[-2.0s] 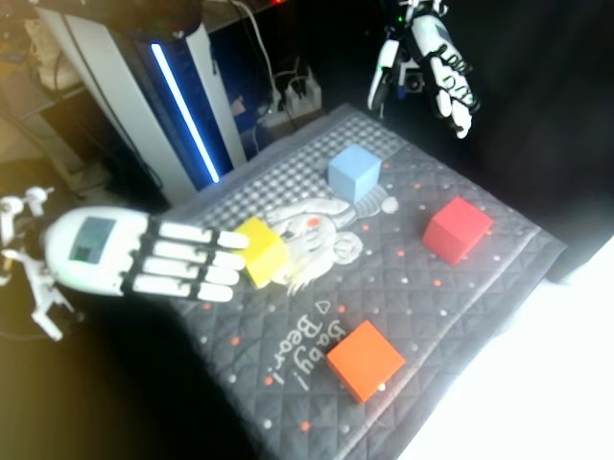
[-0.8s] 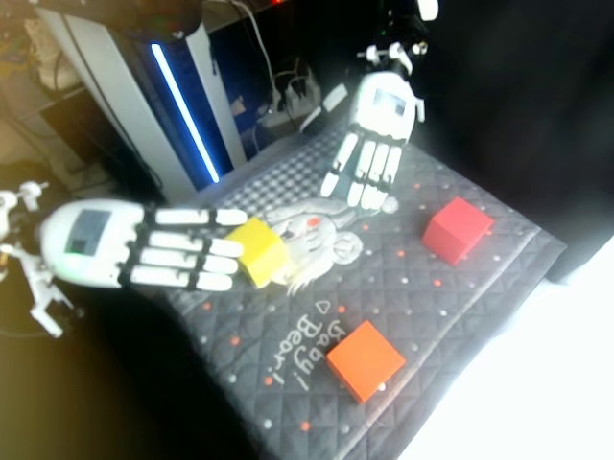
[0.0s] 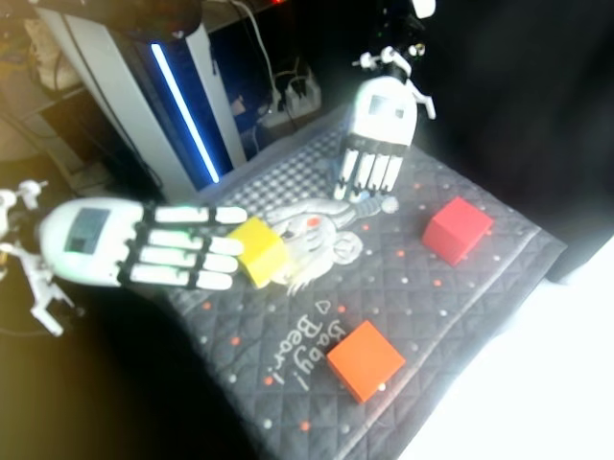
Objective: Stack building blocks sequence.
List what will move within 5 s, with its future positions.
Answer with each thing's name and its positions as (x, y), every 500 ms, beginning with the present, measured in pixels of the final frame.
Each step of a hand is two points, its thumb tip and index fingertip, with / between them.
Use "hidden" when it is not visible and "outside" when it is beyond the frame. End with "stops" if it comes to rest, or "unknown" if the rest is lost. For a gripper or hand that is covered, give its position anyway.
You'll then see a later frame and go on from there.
light blue cube: (357, 174) (375, 163) (436, 141) (481, 170) (477, 192) (481, 193) (476, 200) (471, 203) stops
right robot hand: (338, 164)/(338, 198) (351, 154)/(362, 181) (400, 125)/(423, 154) (442, 161)/(477, 187) (440, 188)/(470, 211) (440, 193)/(476, 216) (436, 198)/(480, 225) (432, 200)/(472, 226) (436, 202)/(490, 245) (434, 202)/(482, 247) (431, 203)/(477, 251)

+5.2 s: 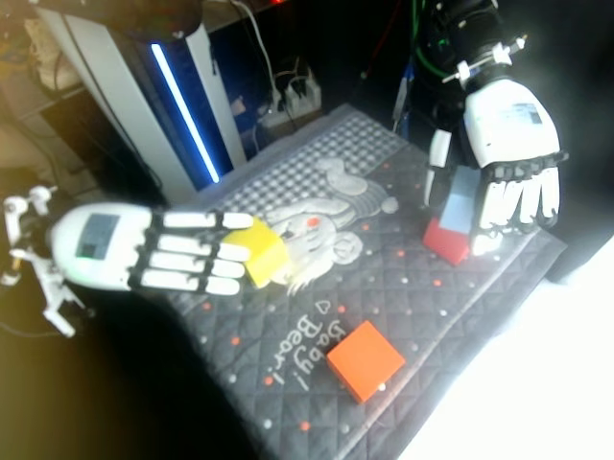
yellow cube: (257, 252) (257, 252) (257, 252) (257, 252) (257, 252) (257, 252) (255, 252) (261, 253) (304, 270) (360, 309) (363, 319)
left robot hand: (170, 233)/(252, 221) (170, 233)/(253, 221) (170, 233)/(253, 222) (180, 227)/(263, 208) (206, 212)/(288, 173) (219, 230)/(302, 205) (225, 238)/(296, 224) (234, 241)/(296, 234) (270, 253)/(343, 248) (322, 288)/(411, 293) (326, 298)/(415, 308)
right robot hand: (429, 204)/(476, 252) (422, 203)/(479, 256) (407, 194)/(491, 254) (389, 161)/(489, 201) (369, 103)/(470, 98) (354, 95)/(452, 88) (357, 97)/(454, 93) (362, 99)/(460, 97) (361, 101)/(457, 103) stops

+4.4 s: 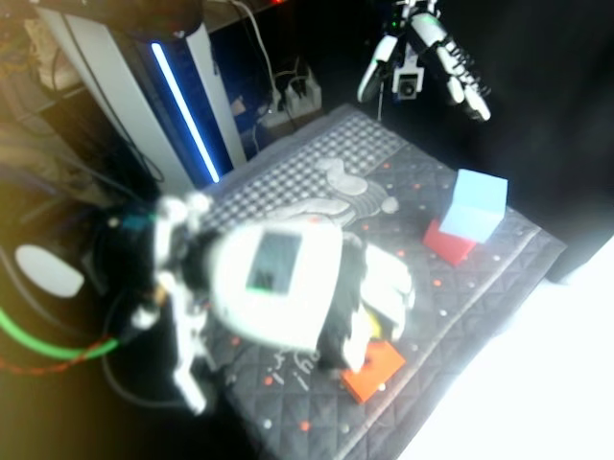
yellow cube: (359, 307) (362, 317) (366, 328) (368, 338) (365, 345) (366, 351) (363, 359) (367, 351) (370, 344) (370, 349) (369, 354)
left robot hand: (321, 286)/(411, 290) (325, 296)/(414, 305) (329, 306)/(418, 320) (331, 316)/(421, 334) (329, 322)/(423, 344) (329, 327)/(425, 351) (327, 334)/(422, 365) (330, 327)/(425, 352) (334, 320)/(428, 340) (332, 325)/(426, 348) (330, 330)/(425, 356)
right robot hand: (362, 101)/(458, 103) (359, 100)/(454, 104) (356, 100)/(450, 105) (354, 100)/(447, 105) (354, 100)/(447, 106) (353, 101)/(447, 107) stops

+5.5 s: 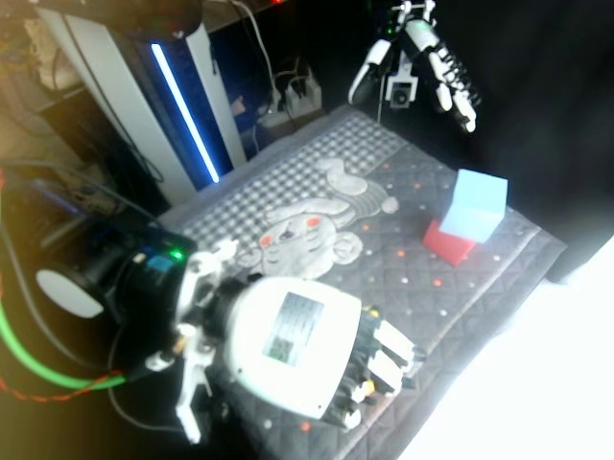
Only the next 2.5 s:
left robot hand: (328, 332)/(422, 356) (325, 327)/(446, 360) (324, 321)/(458, 340) (323, 314)/(461, 325) (312, 273)/(451, 241) (120, 235)/(205, 199)
right robot hand: (351, 103)/(446, 109) (351, 103)/(444, 109) (352, 103)/(446, 107) (351, 103)/(444, 109) (353, 98)/(451, 101) (350, 76)/(487, 100)

